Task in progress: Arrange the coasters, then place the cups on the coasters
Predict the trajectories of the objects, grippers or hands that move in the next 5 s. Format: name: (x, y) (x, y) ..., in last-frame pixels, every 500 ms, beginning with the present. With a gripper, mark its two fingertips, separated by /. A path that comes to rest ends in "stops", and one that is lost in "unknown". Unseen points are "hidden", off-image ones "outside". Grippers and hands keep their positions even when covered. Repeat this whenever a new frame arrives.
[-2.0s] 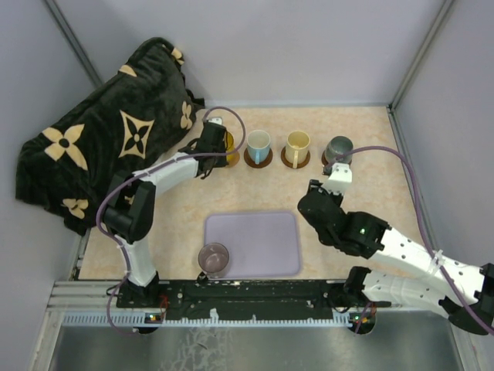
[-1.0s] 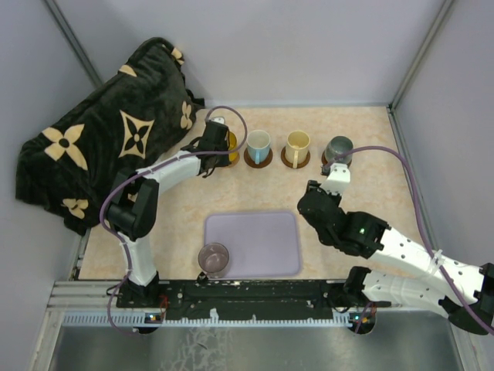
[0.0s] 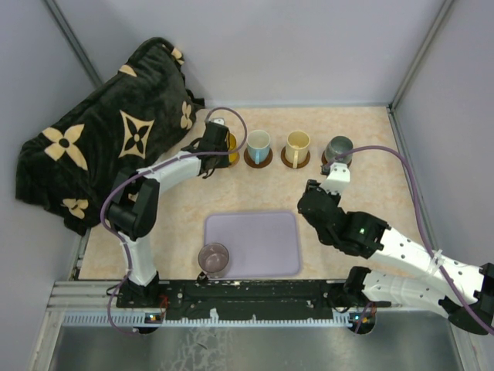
purple glass mug: (213, 260) (213, 260) (213, 260) (213, 260) (213, 260) (213, 260) (213, 260) (213, 260) (213, 260) (215, 256) (217, 247)
robot's left gripper: (223, 161)/(226, 161) (223, 162)/(226, 162) (218, 160)/(231, 159) (209, 158)/(231, 154) (191, 177)/(215, 174) (195, 219)/(219, 222) (192, 249)/(213, 252) (187, 268)/(208, 270) (190, 273)/(208, 275) (196, 275)/(211, 277) (206, 268)/(215, 269)
robot's right gripper: (305, 193)/(317, 195) (305, 194)/(317, 195) (304, 195)/(316, 196) (303, 196)/(315, 197) (302, 194)/(315, 196) (298, 192)/(311, 194) (295, 193)/(308, 195) (291, 193)/(304, 195) stops

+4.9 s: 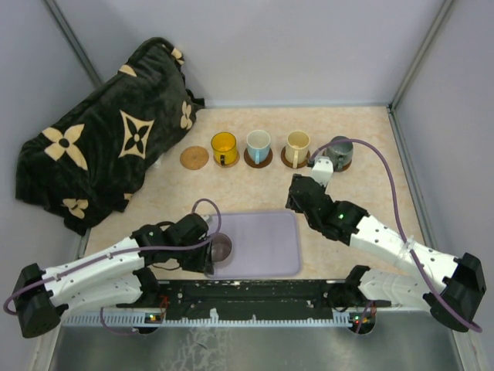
purple glass mug: (218, 250) (216, 238) (217, 235) (217, 232) (217, 227) (216, 226) (215, 225) (211, 223) (210, 218) (214, 198) (192, 173)
robot's left gripper: (205, 271)/(213, 272) (211, 261)/(217, 262) (204, 257)/(219, 259) (205, 251)/(221, 255) (207, 252)/(215, 254) (205, 249)/(220, 252) (204, 245)/(219, 247) (210, 244)/(214, 245) (208, 239)/(212, 240) (209, 218)/(213, 219) (188, 193)/(192, 193)
robot's right gripper: (291, 192)/(304, 194) (290, 192)/(304, 194) (289, 192)/(302, 194) (288, 191)/(302, 193) (287, 192)/(301, 193) (287, 194)/(300, 195) (286, 196)/(299, 198) (285, 197)/(298, 198) (286, 199)/(299, 200) (292, 213)/(304, 214) (295, 225)/(305, 226)

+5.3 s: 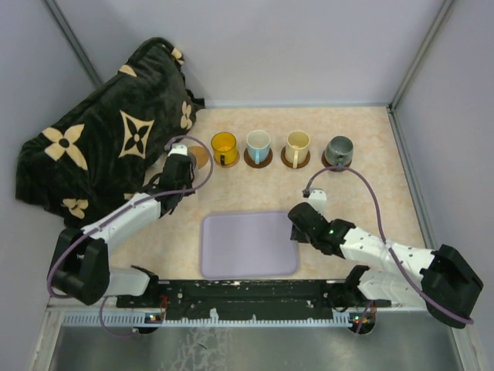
purple glass mug: (184, 164) (188, 143) (189, 144) (190, 144) (190, 145) (189, 146) stops
robot's left gripper: (183, 183)/(186, 183) (186, 159)/(190, 159) (192, 159)/(195, 159) (189, 161)/(193, 161) (188, 162)/(192, 162) (188, 163)/(192, 162) (189, 164)/(192, 164) (183, 163)/(198, 161) (181, 164)/(197, 162) (175, 165)/(192, 162) (165, 163)/(183, 159)
robot's right gripper: (293, 230)/(303, 230) (293, 232)/(303, 233) (294, 234)/(304, 235) (294, 234)/(304, 235) (294, 234)/(304, 235) (294, 234)/(303, 235) (294, 235)/(303, 236) (293, 235)/(303, 236) (293, 236)/(303, 236) (295, 237)/(301, 238) (296, 242)/(302, 243)

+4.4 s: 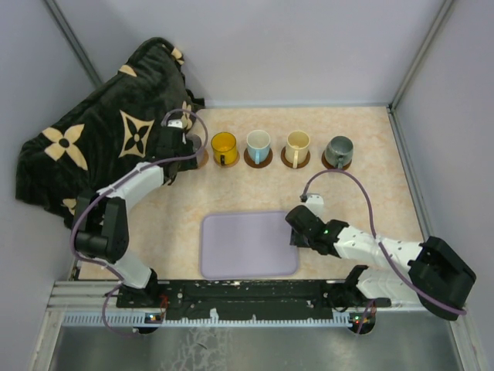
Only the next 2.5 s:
robot's left gripper: (176, 163)/(193, 161) (167, 164)/(185, 161) (160, 164)/(179, 159) (155, 169)/(175, 165) (148, 179)/(172, 175) (127, 190)/(155, 182)
robot's right gripper: (293, 237)/(302, 237) (296, 242)/(301, 242) (298, 243)/(306, 244) (301, 211)/(317, 213) (352, 189)/(372, 201) (385, 191)/(405, 211)

